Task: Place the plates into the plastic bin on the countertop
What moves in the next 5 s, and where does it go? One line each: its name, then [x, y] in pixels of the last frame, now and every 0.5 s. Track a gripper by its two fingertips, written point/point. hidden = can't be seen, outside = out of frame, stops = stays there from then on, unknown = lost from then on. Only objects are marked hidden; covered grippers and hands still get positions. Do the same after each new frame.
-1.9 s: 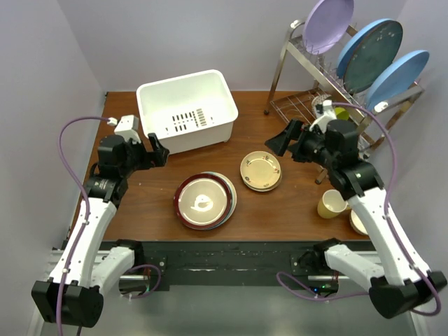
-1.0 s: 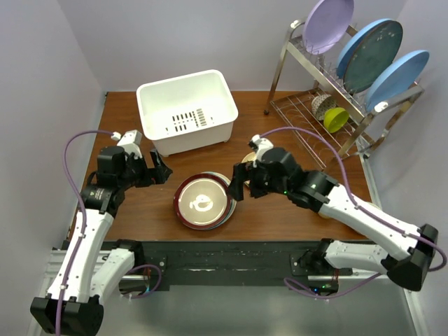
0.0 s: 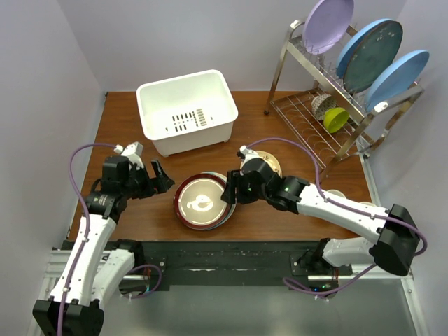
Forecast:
red-rimmed cream plate: [203, 202] [203, 202] [202, 202] [201, 202] [200, 202] [200, 202] [199, 201] [197, 201] [195, 201] [191, 201] [199, 202]
robot's left gripper: [152, 187]/[173, 182] [154, 187]/[174, 182] [155, 189]/[175, 183] [157, 192]/[177, 187] [158, 195]/[177, 188] [159, 199]/[178, 191] [162, 203]/[181, 195] [171, 205]/[189, 198] [172, 205]/[189, 198] [171, 197]/[189, 191] [168, 194]/[186, 188]
robot's right gripper: [222, 197]/[235, 195] [223, 202]/[232, 201] [224, 205]/[232, 204] [223, 206]/[230, 205] [224, 206]/[230, 205] [224, 205]/[229, 205] [223, 205]/[227, 205] [222, 204]/[224, 204] [215, 202]/[224, 203] [217, 203]/[218, 203] [224, 201]/[226, 202]

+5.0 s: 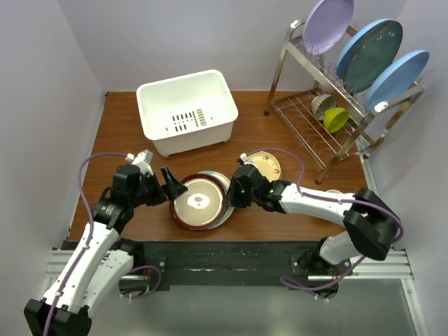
red-rimmed cream plate: [199, 202] [208, 202] [216, 201] stops
robot's left gripper: [168, 194]/[186, 188] [166, 195]/[185, 189] [174, 198]/[190, 193] [179, 203]/[193, 198] [184, 207]/[194, 203] [188, 209]/[196, 206] [192, 209]/[196, 208] [192, 209]/[196, 207] stops
robot's right gripper: [224, 201]/[225, 202] [233, 199]/[235, 199] [241, 196]/[242, 196] [241, 199]/[242, 199] [240, 199]/[241, 199] [239, 199]/[240, 199] [238, 200]/[240, 200] [239, 200]/[240, 200] [235, 200]/[244, 202] [232, 200]/[246, 203] [230, 200]/[249, 204]

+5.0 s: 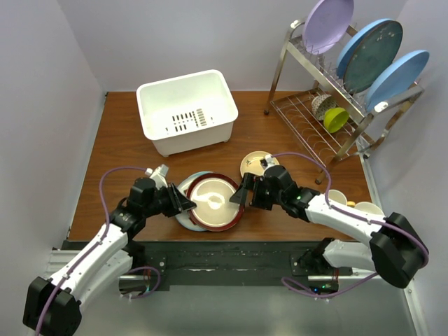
red-rimmed cream plate: [215, 202] [215, 202] [214, 201] [212, 200] [209, 194] [210, 182] [212, 164] [210, 140] [209, 116] [206, 104] [196, 96]
robot's left gripper: [192, 205]/[195, 204] [191, 204]/[194, 203] [190, 202]/[193, 201] [188, 200]/[191, 199] [186, 195]/[189, 194] [186, 183]/[189, 182] [191, 166]/[194, 165] [193, 138]/[196, 137] [185, 116]/[188, 114] [183, 105]/[185, 103] [175, 99]/[177, 97]
robot's right gripper: [230, 199]/[249, 203] [232, 198]/[250, 201] [235, 196]/[254, 198] [240, 193]/[260, 195] [244, 193]/[264, 195] [243, 193]/[264, 195] [243, 193]/[264, 195] [242, 194]/[263, 196] stops

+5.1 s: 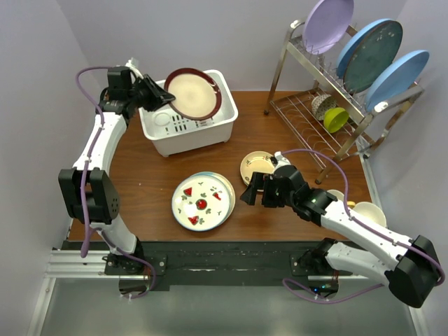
red-rimmed cream plate: [193, 94] [185, 100] [184, 109] [187, 116] [189, 117] [189, 119] [193, 122] stops
robot's left gripper: [171, 99]/[174, 96] [164, 105]/[166, 103] [166, 113]/[169, 111] [168, 118]/[170, 115] [170, 120]/[173, 118] [169, 120]/[174, 116] [168, 124]/[177, 118] [170, 124]/[184, 115] [166, 105]/[182, 96] [162, 101]/[180, 93] [163, 133]/[180, 127]

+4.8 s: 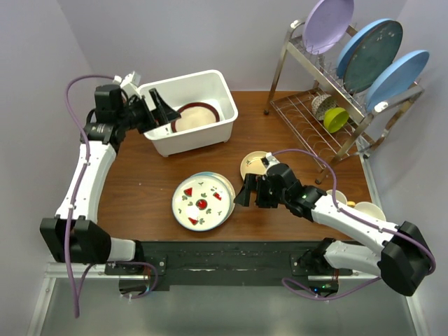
robot's left gripper: [162, 122]/[180, 115] [162, 147]/[179, 141] [162, 182]/[179, 174] [161, 197]/[179, 188] [161, 205]/[178, 195] [161, 205]/[178, 195] [161, 207]/[178, 197] [161, 209]/[178, 200] [160, 209]/[178, 200] [162, 213]/[175, 205] [165, 214]/[174, 206]
robot's right gripper: [235, 200]/[254, 201] [232, 199]/[251, 200] [227, 203]/[245, 203] [226, 204]/[242, 204] [225, 202]/[237, 202] [226, 200]/[232, 201] [225, 201]/[230, 201] [223, 200]/[225, 201] [222, 200]/[224, 200] stops

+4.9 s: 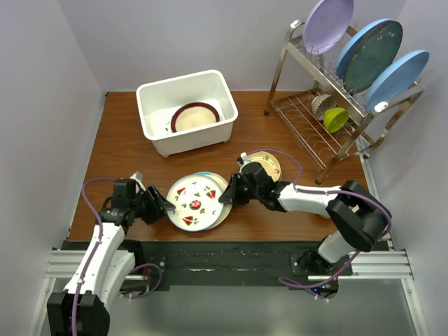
watermelon-patterned white plate: [195, 203] [195, 203] [195, 202] [193, 200] [195, 197] [195, 195] [196, 195] [198, 194] stops
robot's left gripper: [165, 214]/[174, 207] [169, 210]/[177, 203] [170, 209]/[176, 203] [168, 203]/[175, 197] [169, 199]/[177, 194] [171, 195]/[179, 191] [172, 197]/[181, 193] [174, 199]/[182, 196] [177, 195]/[183, 193] stops

